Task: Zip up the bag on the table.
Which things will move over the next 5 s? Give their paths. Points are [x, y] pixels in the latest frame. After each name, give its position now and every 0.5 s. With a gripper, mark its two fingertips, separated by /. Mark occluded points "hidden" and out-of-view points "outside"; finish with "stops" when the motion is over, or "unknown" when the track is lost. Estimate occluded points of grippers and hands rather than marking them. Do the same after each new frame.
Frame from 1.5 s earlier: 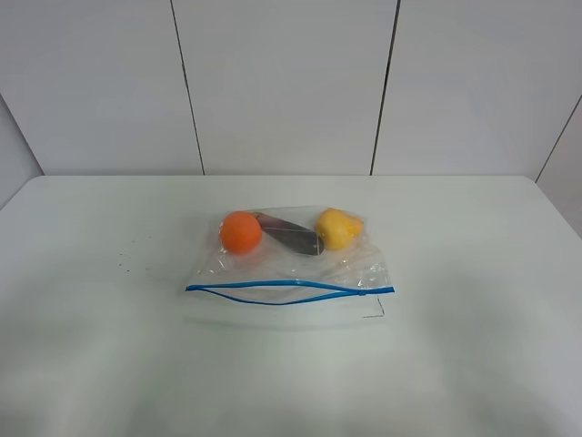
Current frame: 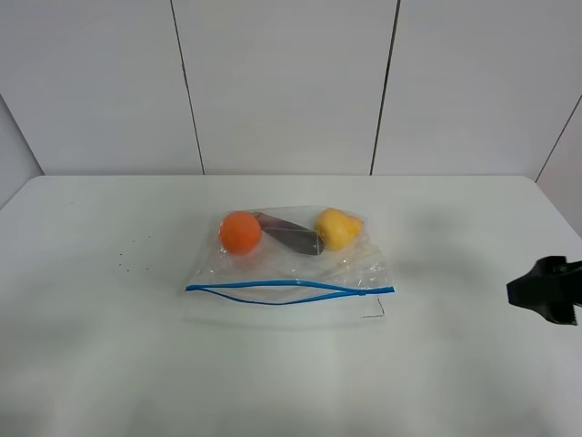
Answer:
clear zip bag of fruit with blue zipper: [291, 256] [291, 256] [291, 256] [291, 256] [291, 256] [291, 255] [290, 254] [290, 254] [289, 253] [290, 246] [296, 239]
right gripper: [507, 293]/[548, 318] [453, 275]/[481, 299] [399, 256]/[414, 281] [386, 255]/[399, 278] [366, 265]/[384, 283] [362, 269]/[376, 282] [362, 271]/[369, 280] [363, 275]/[366, 279] [362, 270]/[365, 274] [363, 249]/[365, 253] [367, 234]/[370, 240]

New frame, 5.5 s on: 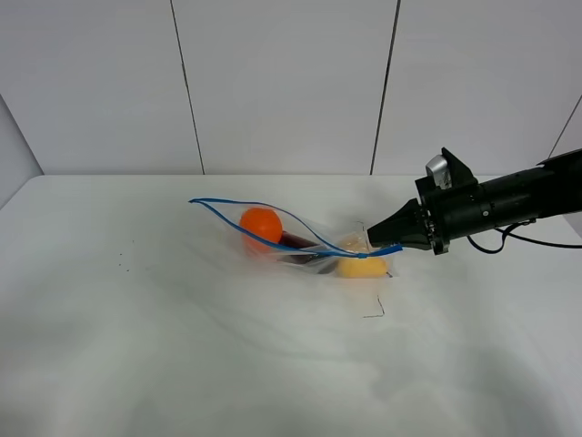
left gripper: outside outside outside [73, 194]/[74, 199] [172, 144]/[193, 201] [263, 166]/[282, 233] [312, 194]/[323, 255] [336, 197]/[343, 258] [340, 200]/[346, 257] [341, 197]/[345, 245] [340, 195]/[343, 227]

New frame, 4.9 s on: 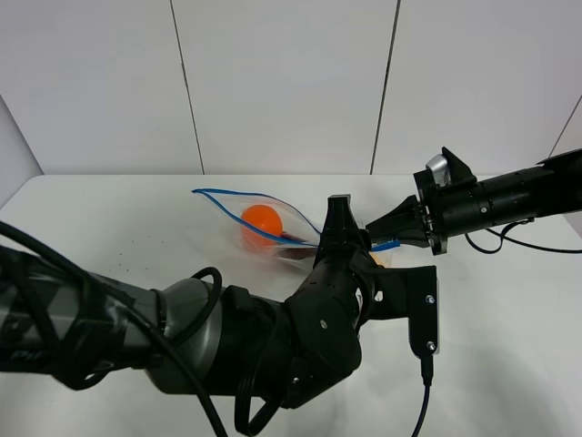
clear zip bag of fruit with blue zipper: [296, 235] [296, 235] [296, 235] [296, 236] [296, 234] [295, 238] [291, 245] [288, 249] stops
left gripper: [339, 196]/[343, 230] [344, 192]/[345, 208] [346, 198]/[346, 204] [345, 198]/[345, 202] [345, 190]/[345, 195] [319, 193]/[319, 198] [260, 187]/[260, 191] [196, 174]/[197, 179] [171, 169]/[172, 174] [165, 167]/[166, 172] [155, 164]/[155, 168]

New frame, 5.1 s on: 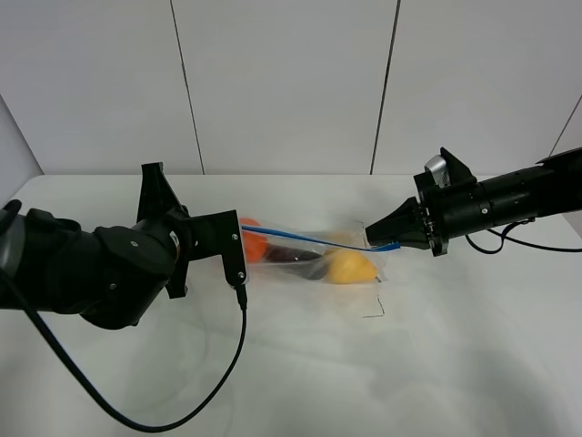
left gripper: [152, 163]/[153, 168] [145, 162]/[145, 167] [145, 162]/[145, 168] [123, 162]/[137, 207] [95, 147]/[130, 227] [39, 124]/[102, 211] [37, 160]/[92, 217] [49, 196]/[62, 235] [60, 233]/[32, 253] [70, 268]/[3, 269] [46, 248]/[0, 244]

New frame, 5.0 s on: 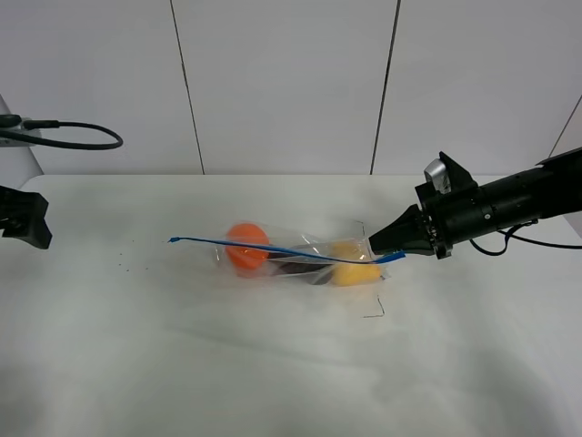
left gripper: [46, 248]/[0, 244] [26, 238]/[0, 233] outside outside outside outside outside outside outside outside outside

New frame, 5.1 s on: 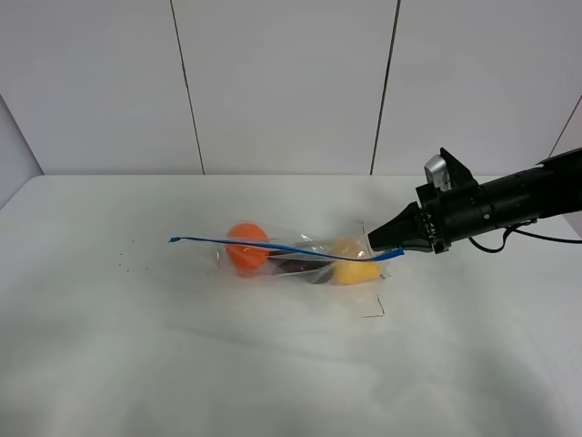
clear zip bag of fruit with blue zipper: [292, 255] [292, 254] [292, 253] [293, 251] [294, 253] [285, 301] stops
right gripper: [368, 239]/[371, 245] [368, 239]/[371, 244] [368, 237]/[370, 242] [366, 229]/[378, 242] [366, 219]/[394, 243] [412, 229]/[461, 237] [482, 220]/[554, 217] [517, 193]/[579, 192] [546, 175]/[580, 177] [536, 217]/[580, 232] [550, 237]/[580, 257]

